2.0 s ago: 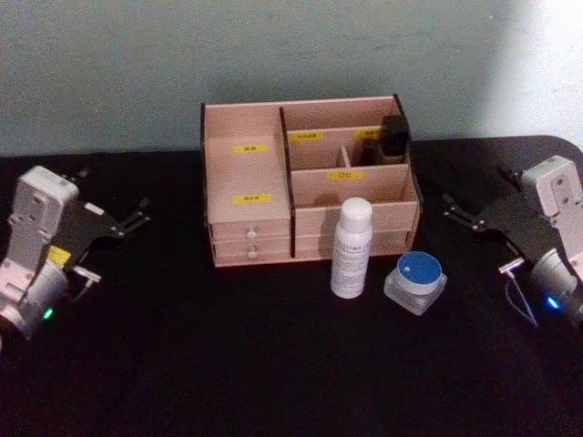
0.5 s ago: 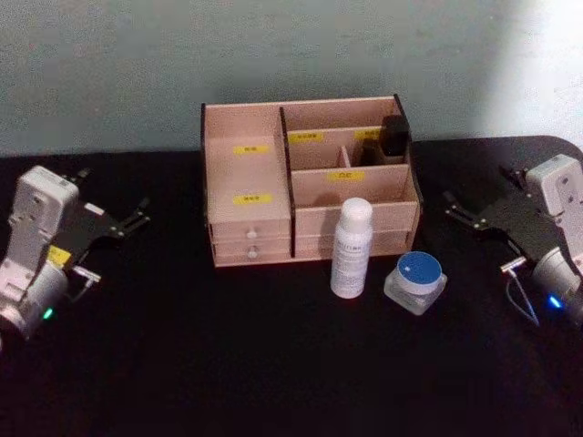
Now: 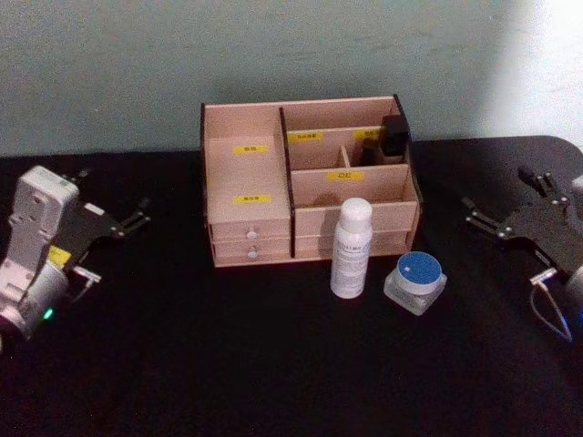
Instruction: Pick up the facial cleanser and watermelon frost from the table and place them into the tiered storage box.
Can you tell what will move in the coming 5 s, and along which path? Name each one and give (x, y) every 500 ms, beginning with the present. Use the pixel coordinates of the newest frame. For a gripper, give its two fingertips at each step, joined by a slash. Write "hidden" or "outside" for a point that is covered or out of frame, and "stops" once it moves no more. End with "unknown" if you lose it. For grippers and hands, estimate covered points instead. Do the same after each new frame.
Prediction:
robot's right gripper: (469, 200)/(523, 169) (445, 227)/(495, 187) (396, 251)/(439, 209) (362, 261)/(399, 219) (346, 261)/(383, 221) (338, 257)/(374, 218) (333, 254)/(369, 217) (327, 255)/(362, 218) (327, 255)/(362, 218) (328, 254)/(361, 218) (333, 246)/(354, 224)

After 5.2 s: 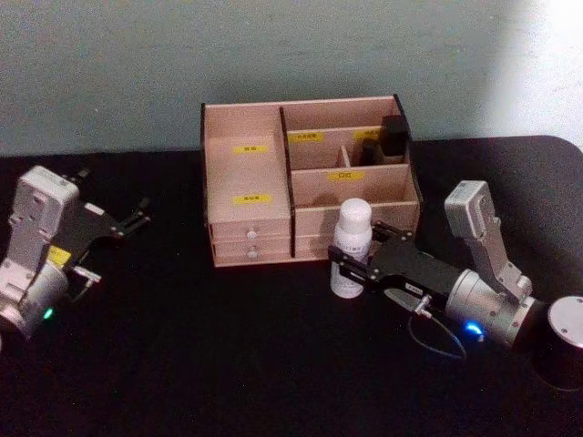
white spray bottle: (351, 249) (351, 249) (353, 233) (360, 182) (360, 142) (351, 127) (340, 119) (336, 110) (333, 113) (329, 115) (327, 123)
robot's right gripper: (333, 246)/(354, 224) (333, 246)/(354, 224) (335, 230)/(356, 209) (341, 177)/(364, 155) (342, 133)/(367, 113) (331, 121)/(355, 101) (322, 116)/(346, 97) (318, 106)/(342, 88) (315, 102)/(339, 85) (310, 108)/(334, 91) (310, 118)/(334, 101)

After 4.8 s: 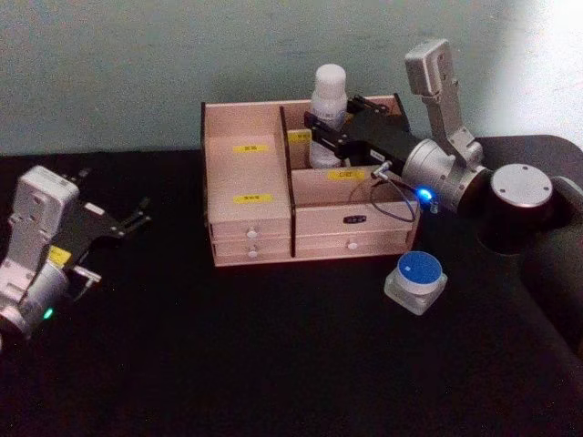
white spray bottle: (328, 119) (327, 128) (328, 133) (328, 135) (326, 142) stops
robot's right gripper: (310, 114)/(334, 97) (310, 124)/(333, 107) (312, 129)/(335, 113) (313, 129)/(336, 113) (309, 133)/(342, 110) (306, 135)/(345, 108) (324, 113)/(367, 83) (365, 138)/(410, 103) (412, 190)/(456, 152) (427, 243)/(468, 206) (417, 271)/(455, 238)

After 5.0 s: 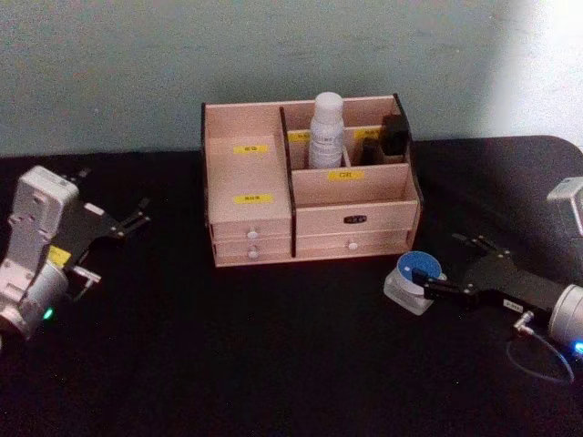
robot's right gripper: (417, 271)/(455, 238) (411, 280)/(447, 249) (409, 281)/(445, 251) (408, 285)/(443, 255) (406, 287)/(441, 257) stops

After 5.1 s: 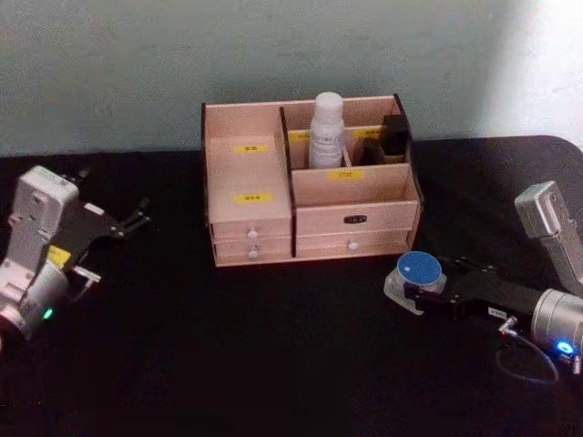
clear cream jar with blue lid: (415, 283) (415, 283) (415, 282) (415, 281) (403, 267) (390, 253) (353, 232) (318, 212) (290, 195) (265, 185) (254, 177)
robot's right gripper: (408, 286)/(439, 260) (411, 283)/(436, 262) (411, 283)/(436, 262) (411, 282)/(436, 261) (411, 276)/(435, 254) (392, 257)/(415, 232) (351, 235)/(372, 208) (316, 215)/(337, 187) (288, 196)/(309, 168) (263, 187)/(283, 160) (249, 178)/(269, 152)

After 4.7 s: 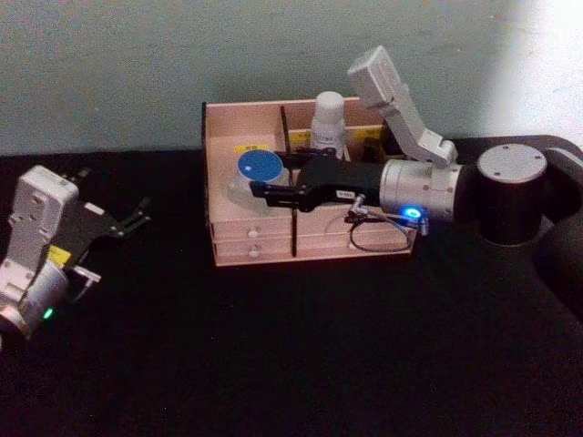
robot's right gripper: (256, 184)/(276, 157) (247, 176)/(268, 150) (246, 176)/(266, 152) (246, 176)/(266, 153) (246, 177)/(266, 153) (243, 182)/(272, 149) (244, 173)/(274, 139) (284, 170)/(315, 129) (393, 188)/(432, 154) (478, 160)/(535, 140) (470, 183)/(524, 165)

